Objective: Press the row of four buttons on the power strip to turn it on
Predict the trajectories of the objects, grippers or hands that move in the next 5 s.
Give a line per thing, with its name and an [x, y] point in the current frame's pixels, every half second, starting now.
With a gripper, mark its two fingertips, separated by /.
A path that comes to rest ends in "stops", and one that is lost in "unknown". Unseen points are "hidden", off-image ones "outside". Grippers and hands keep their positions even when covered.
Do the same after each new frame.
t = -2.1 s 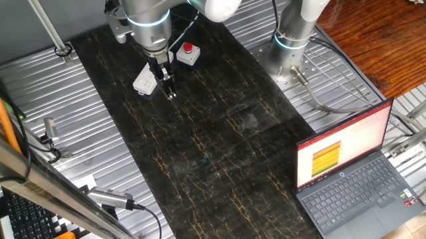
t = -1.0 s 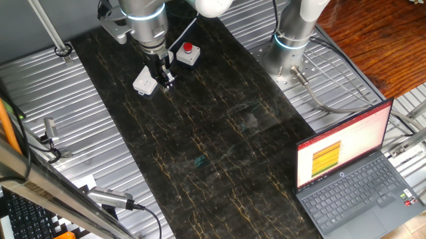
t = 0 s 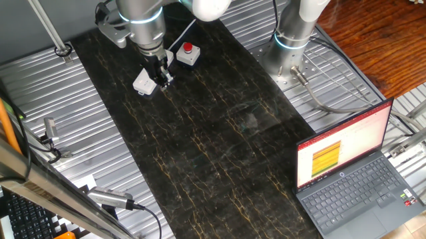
gripper: [162, 87]/[162, 87] [158, 78]/[154, 75] [162, 72]/[149, 66] [163, 73]/[147, 65] [161, 74]/[147, 66] [161, 74]/[148, 66] [155, 61]/[142, 54] [151, 49]/[138, 43] [155, 52]/[141, 47] [157, 53]/[144, 48] [157, 56]/[144, 51]

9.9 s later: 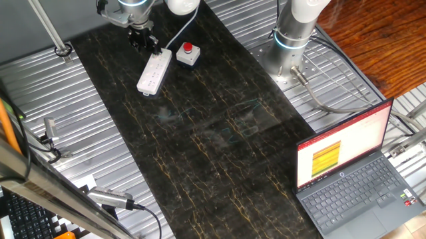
gripper: [154, 57]/[141, 52] [152, 55]/[139, 51] [148, 61]/[135, 56] [148, 62]/[135, 57] [150, 63]/[136, 59] stops

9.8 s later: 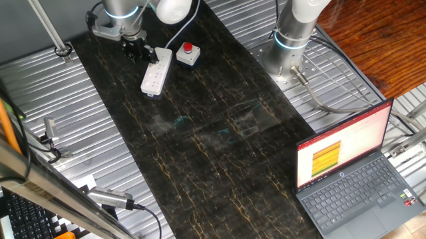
gripper: [151, 66]/[137, 62] [151, 64]/[137, 61] [151, 65]/[138, 63] [151, 63]/[137, 60] [148, 68]/[134, 65] [148, 72]/[134, 69] [148, 73]/[134, 70] [148, 72]/[134, 69] [146, 76]/[132, 73] [145, 79]/[131, 76] [145, 82]/[131, 78]

